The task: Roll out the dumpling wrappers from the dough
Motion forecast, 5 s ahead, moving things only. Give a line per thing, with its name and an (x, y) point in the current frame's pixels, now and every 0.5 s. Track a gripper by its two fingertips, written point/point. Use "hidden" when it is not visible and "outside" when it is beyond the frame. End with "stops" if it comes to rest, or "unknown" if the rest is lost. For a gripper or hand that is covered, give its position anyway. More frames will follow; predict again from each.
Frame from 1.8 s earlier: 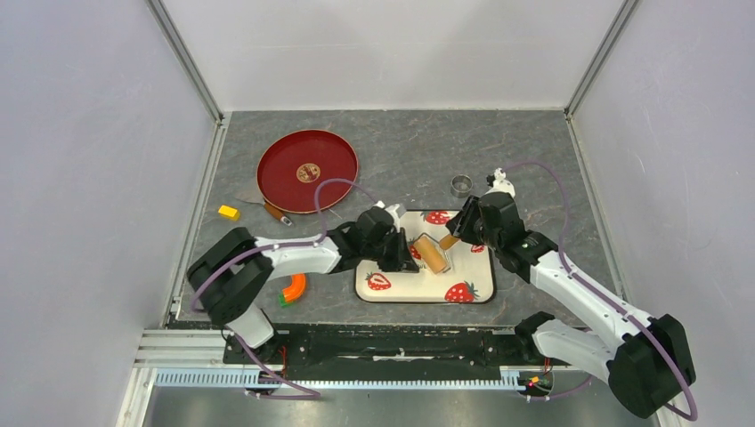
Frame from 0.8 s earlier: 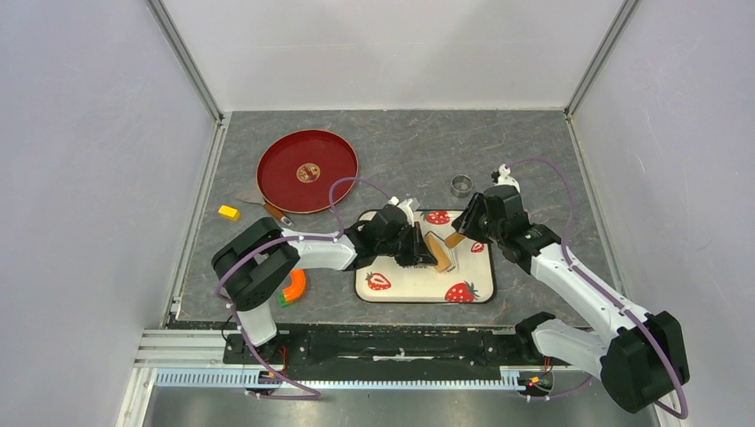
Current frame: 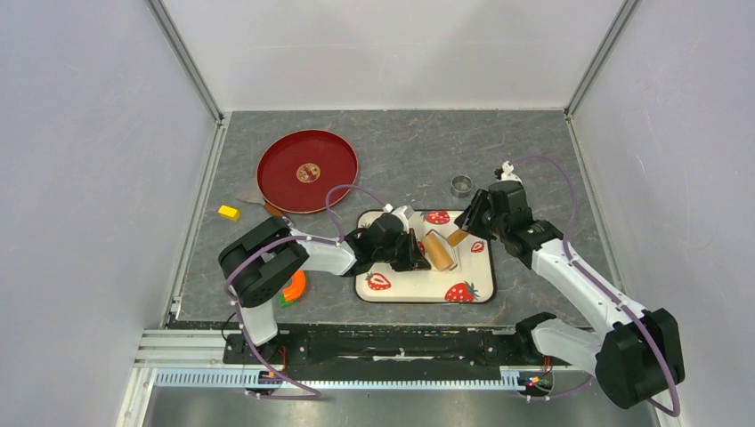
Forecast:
wooden dough roller: (444, 248) (446, 236) (442, 228) (437, 229) (431, 233) (431, 239) (429, 245) (428, 248) stops
robot's left gripper: (430, 265)/(430, 265) (428, 266)/(428, 266) (428, 234)/(439, 235) (435, 248)/(447, 249) (440, 247)/(443, 248) (427, 257)/(427, 257) (420, 263)/(420, 263) (419, 265)/(419, 265) (418, 265)/(418, 265) (417, 264)/(417, 264) (403, 238)/(414, 237)
robot's right gripper: (458, 220)/(466, 223) (460, 205)/(468, 208) (458, 198)/(466, 201) (449, 206)/(457, 210) (443, 211)/(450, 215) (429, 202)/(457, 208) (427, 225)/(451, 222) (427, 245)/(437, 245) (427, 245)/(435, 245) (428, 249)/(434, 248) (436, 252)/(444, 251)

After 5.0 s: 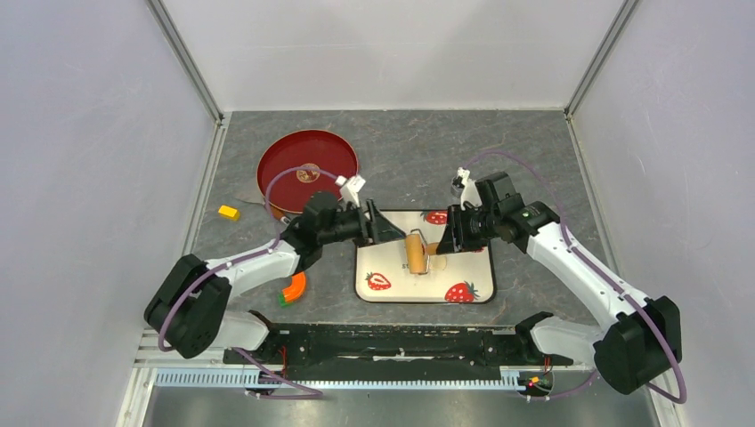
wooden dough roller: (426, 251) (434, 228) (441, 238) (442, 250) (441, 254) (439, 254) (436, 254) (427, 256) (425, 256) (431, 254) (437, 252)
robot's left gripper: (395, 236)/(405, 234) (350, 251)/(366, 246) (356, 263)/(358, 262) (357, 262)/(357, 262) (358, 263)/(358, 263) (358, 263)/(358, 263) (358, 263)/(358, 263) (358, 264)/(358, 264) (358, 264)/(358, 264) (365, 261)/(365, 261) (366, 260)/(366, 260)
robot's right gripper: (438, 250)/(445, 249) (447, 228)/(455, 227) (453, 237)/(462, 236) (454, 246)/(463, 245) (454, 248)/(463, 247) (451, 249)/(460, 248) (447, 251)/(456, 249) (443, 252)/(451, 250) (421, 253)/(429, 252) (438, 246)/(447, 244) (446, 239)/(456, 237)

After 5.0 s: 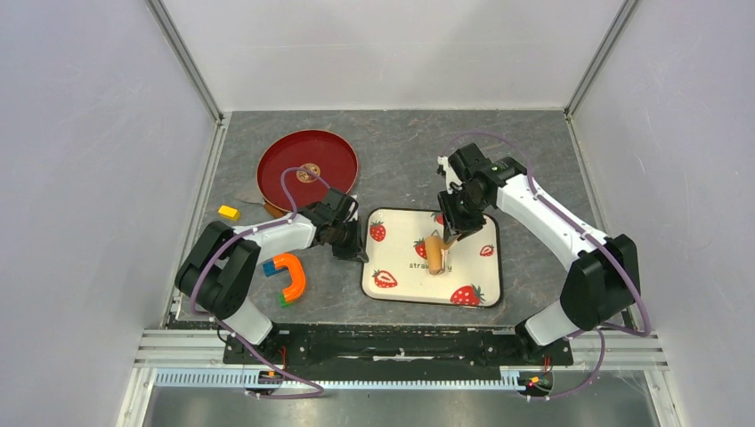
robot's left gripper: (366, 260)/(366, 260) (364, 260)/(364, 260) (349, 258)/(358, 257) (396, 256)/(407, 256) (421, 263)/(426, 263) (422, 260)/(428, 259) (412, 254)/(416, 253) (405, 254)/(411, 253) (352, 239)/(365, 234) (353, 257)/(362, 254) (359, 257)/(359, 257)
robot's right gripper: (446, 240)/(455, 238) (443, 236)/(452, 235) (450, 252)/(458, 251) (451, 252)/(460, 252) (452, 253)/(460, 252) (453, 253)/(461, 253) (455, 254)/(463, 254) (460, 242)/(469, 242) (454, 235)/(463, 234) (449, 241)/(458, 240) (452, 243)/(461, 242)

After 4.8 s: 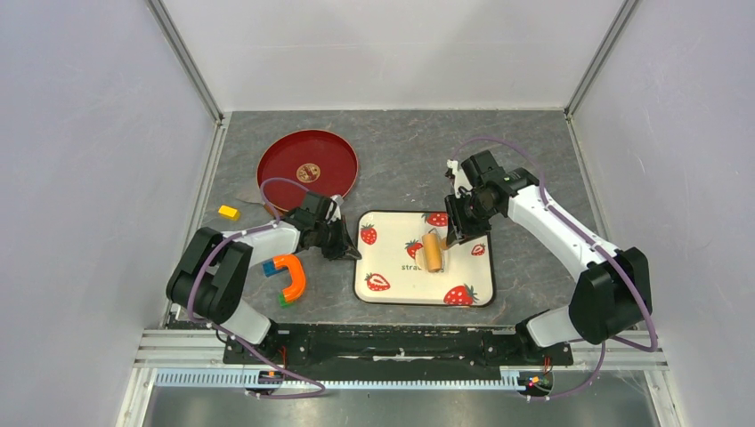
wooden dough roller: (436, 250) (450, 250) (464, 250) (453, 235) (451, 240) (452, 243) (446, 239) (448, 240) (449, 239) (440, 235) (441, 237)
robot's right gripper: (450, 243)/(459, 241) (456, 243)/(465, 242) (462, 240)/(472, 238) (458, 224)/(468, 221) (451, 229)/(460, 226) (452, 232)/(461, 228) (444, 221)/(454, 218) (450, 231)/(459, 227) (450, 231)/(459, 227) (442, 222)/(451, 218) (443, 228)/(452, 224)

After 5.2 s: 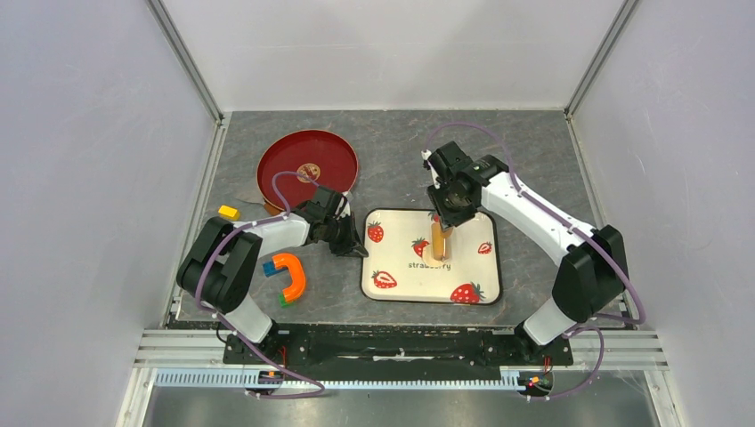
wooden dough roller: (441, 238) (441, 238) (442, 238) (443, 238) (444, 238) (445, 239) (447, 239) (450, 239) (454, 236) (458, 234) (449, 235)
robot's right gripper: (445, 228)/(455, 225) (449, 232)/(458, 229) (451, 232)/(461, 229) (454, 233)/(463, 230) (456, 234)/(465, 232) (457, 234)/(467, 233) (459, 235)/(469, 234) (461, 235)/(471, 234) (483, 242)/(493, 240) (470, 229)/(480, 226) (449, 219)/(458, 215)

